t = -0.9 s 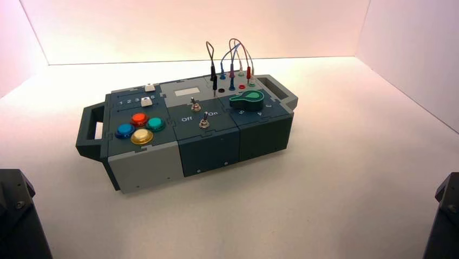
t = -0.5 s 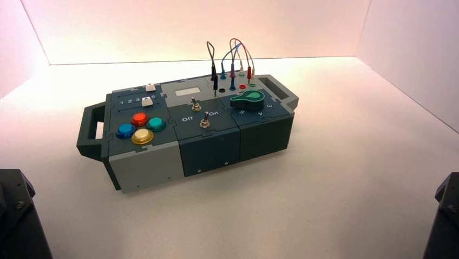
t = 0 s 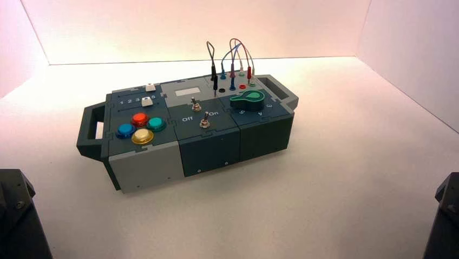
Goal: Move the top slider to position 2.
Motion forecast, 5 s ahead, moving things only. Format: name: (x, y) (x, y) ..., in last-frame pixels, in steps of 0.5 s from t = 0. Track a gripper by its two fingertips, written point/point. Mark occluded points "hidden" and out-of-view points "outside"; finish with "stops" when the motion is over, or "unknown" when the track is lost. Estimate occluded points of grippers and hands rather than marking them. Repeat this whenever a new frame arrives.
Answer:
robot's left gripper: outside outside outside (74, 11)/(74, 11) (87, 27)/(87, 27) (143, 66)/(143, 66) (171, 71)/(171, 71) (166, 82)/(166, 82) (158, 84)/(158, 84) (154, 90)/(154, 90) (150, 83)/(150, 83)

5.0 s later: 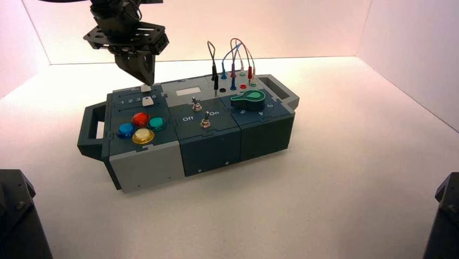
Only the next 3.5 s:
white slider knob: (146, 88) (146, 88) (146, 88) (144, 88) (140, 89) (136, 89) (131, 91) (130, 91)
robot's left gripper: (150, 83)/(150, 83) (148, 80)/(148, 80) (144, 81)/(144, 81) (155, 79)/(155, 79) (152, 84)/(152, 84) (145, 88)/(145, 88) (140, 90)/(141, 90) (141, 90)/(141, 90)

